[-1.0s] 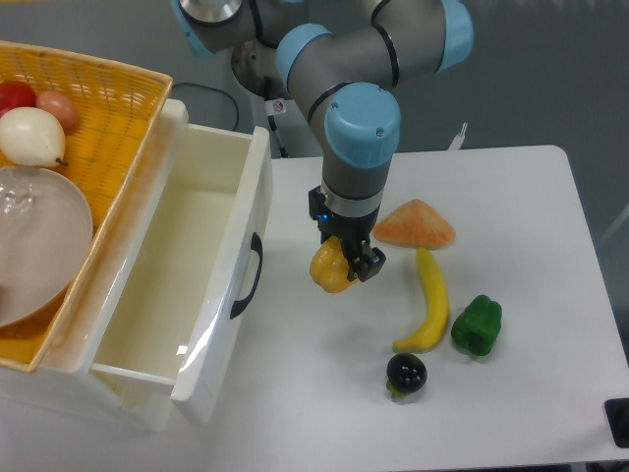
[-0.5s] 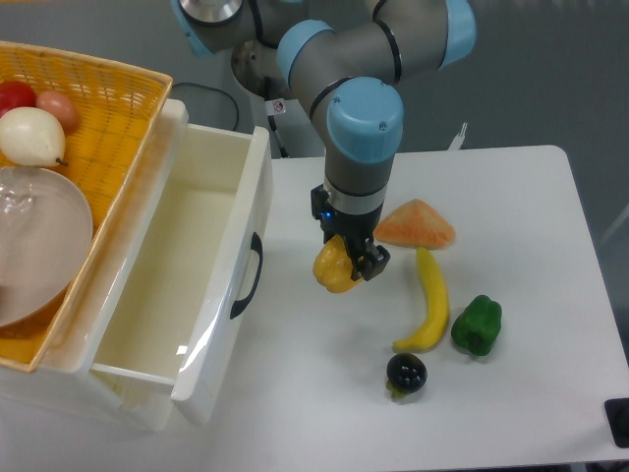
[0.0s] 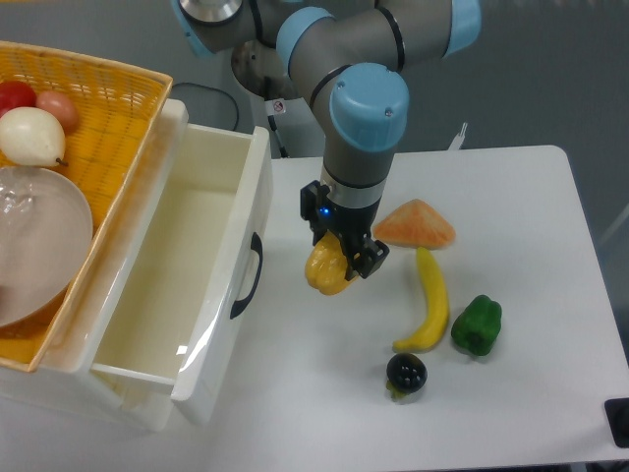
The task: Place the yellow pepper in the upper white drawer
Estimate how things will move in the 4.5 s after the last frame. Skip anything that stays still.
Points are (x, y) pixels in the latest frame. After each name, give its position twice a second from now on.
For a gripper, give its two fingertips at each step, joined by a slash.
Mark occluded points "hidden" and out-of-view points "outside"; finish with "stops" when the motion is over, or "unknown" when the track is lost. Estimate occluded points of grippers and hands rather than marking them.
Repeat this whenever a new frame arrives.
yellow bell pepper: (328, 265) (309, 243) (297, 207) (265, 188) (239, 194) (213, 200) (209, 203) (208, 205) hidden (165, 189)
gripper: (341, 262)/(337, 257) (311, 245)/(306, 242) (299, 208)/(293, 204) (266, 190)/(259, 186) (228, 191)/(221, 186) (213, 206)/(204, 200) (213, 208)/(203, 201) (232, 218)/(188, 187) (240, 220)/(183, 180) (279, 246)/(222, 209)

